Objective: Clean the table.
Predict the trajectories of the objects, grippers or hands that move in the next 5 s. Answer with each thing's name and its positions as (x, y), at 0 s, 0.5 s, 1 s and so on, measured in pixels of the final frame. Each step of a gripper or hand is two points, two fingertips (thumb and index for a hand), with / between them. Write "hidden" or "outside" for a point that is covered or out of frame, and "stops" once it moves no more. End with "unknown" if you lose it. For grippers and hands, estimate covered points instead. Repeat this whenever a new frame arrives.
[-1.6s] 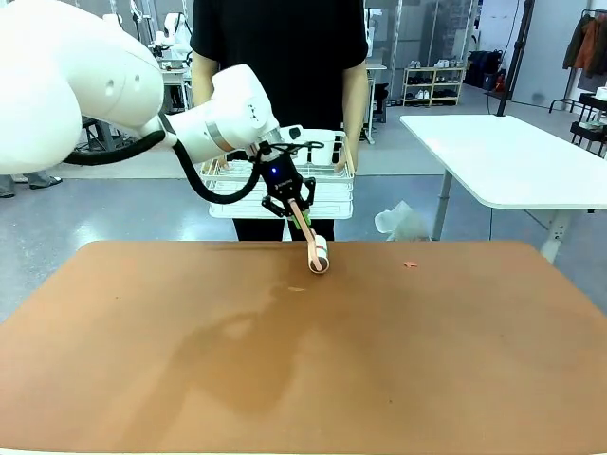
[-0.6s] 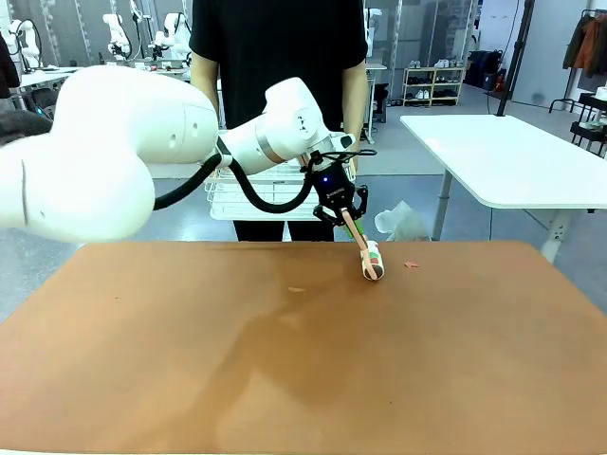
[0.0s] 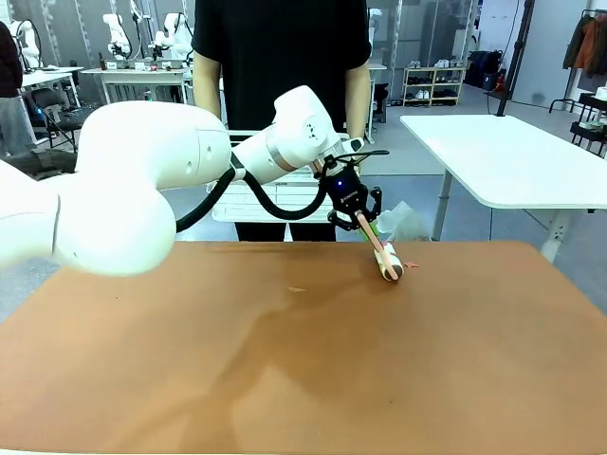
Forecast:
pink lint roller: (382, 251) (400, 255) (413, 257) (433, 253) (430, 205) (358, 165) (267, 124) (165, 135) (65, 227) (67, 233) (68, 236)
white wire dish rack: (281, 179) (283, 180) (283, 182) (281, 181) (278, 181) (273, 180) (276, 180) (284, 180) (291, 181) (293, 182) (300, 183)
red paper scrap: (411, 264) (411, 256) (416, 251) (437, 248) (437, 201) (368, 163) (278, 124) (178, 135) (85, 221) (88, 228) (89, 231)
hand on the left: (229, 170)/(215, 176) (231, 171)/(218, 178) (230, 173)/(217, 179) (226, 173)/(214, 179) (223, 173)/(210, 179) (219, 173)/(205, 178) (222, 173)/(208, 178) (230, 173)/(216, 178) (236, 173)/(222, 179) (238, 174)/(224, 180) (244, 174)/(229, 180)
hand on the right: (340, 172)/(353, 177) (342, 173)/(355, 178) (341, 173)/(355, 179) (338, 173)/(351, 178) (334, 172)/(346, 178) (331, 172)/(343, 178) (334, 172)/(347, 178) (342, 173)/(355, 178) (349, 174)/(361, 179) (352, 176)/(365, 180) (359, 176)/(372, 182)
robot's left gripper: (377, 236)/(369, 240) (397, 242)/(389, 247) (404, 244)/(397, 249) (418, 240)/(411, 246) (424, 188)/(418, 195) (365, 156)/(357, 162) (260, 98)/(252, 102) (153, 86)/(143, 90) (57, 207)/(45, 211) (61, 218)/(49, 222) (58, 216)/(46, 220)

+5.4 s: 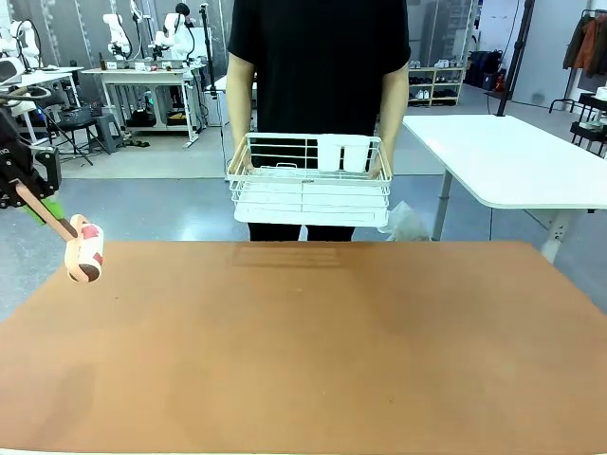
pink lint roller: (69, 237) (69, 237) (69, 237) (69, 237) (69, 237) (69, 237) (69, 237) (69, 237) (73, 238) (89, 240) (105, 243)
white wire dish rack: (310, 182) (303, 191) (303, 227) (306, 254) (306, 261) stops
red paper scrap: (90, 231) (90, 231) (90, 231) (90, 231) (90, 231) (90, 231) (90, 231) (90, 231) (91, 233) (95, 244) (98, 255)
hand on the left: (254, 172)/(240, 178) (241, 176)/(233, 185) (221, 214)/(212, 227) (213, 225)/(203, 240) (212, 226)/(201, 241) (237, 221)/(227, 229) (262, 221)/(255, 232) (267, 221)/(262, 236) (246, 222)/(242, 236) (246, 225)/(241, 238) (245, 227)/(239, 240)
hand on the right: (371, 176)/(383, 182) (369, 186)/(380, 193) (384, 213)/(395, 224) (398, 223)/(412, 236) (398, 221)/(412, 235) (392, 219)/(401, 230) (384, 223)/(389, 234) (376, 224)/(379, 237) (355, 221)/(359, 234) (352, 221)/(356, 234) (350, 221)/(354, 234)
robot's left gripper: (58, 216)/(46, 220) (58, 216)/(46, 220) (58, 216)/(46, 220) (58, 216)/(46, 220) (58, 216)/(46, 220) (58, 216)/(46, 220) (58, 216)/(46, 220) (58, 216)/(46, 220) (61, 215)/(48, 219) (71, 212)/(62, 219) (96, 219)/(91, 226)

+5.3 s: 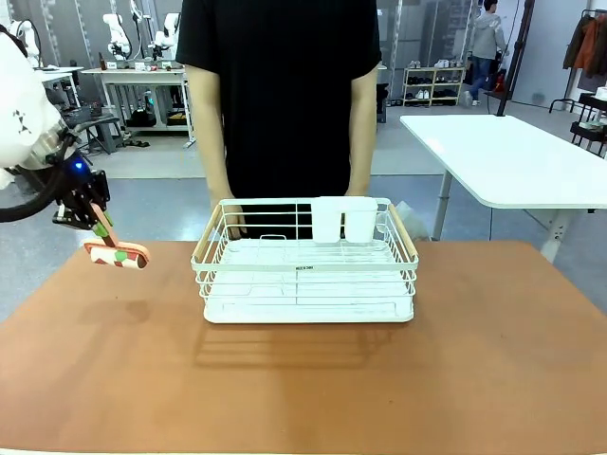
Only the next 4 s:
pink lint roller: (115, 245) (121, 259) (123, 270) (124, 275) (123, 277) (122, 280) (121, 290) stops
red paper scrap: (101, 262) (108, 275) (110, 286) (111, 289) (111, 290) (111, 290) (112, 274) stops
hand on the right: (348, 221)/(352, 234) (358, 222)/(362, 236) (362, 223)/(366, 236) (363, 223)/(367, 236) (363, 223)/(367, 236) (363, 223)/(367, 236) (361, 223)/(365, 236) (358, 223)/(361, 236) (354, 223)/(358, 236)
robot's left gripper: (106, 226)/(101, 233) (114, 241)/(109, 249) (114, 252)/(110, 259) (118, 245)/(105, 271) (116, 240)/(99, 272) (101, 238)/(80, 272) (97, 239)/(74, 272) stops

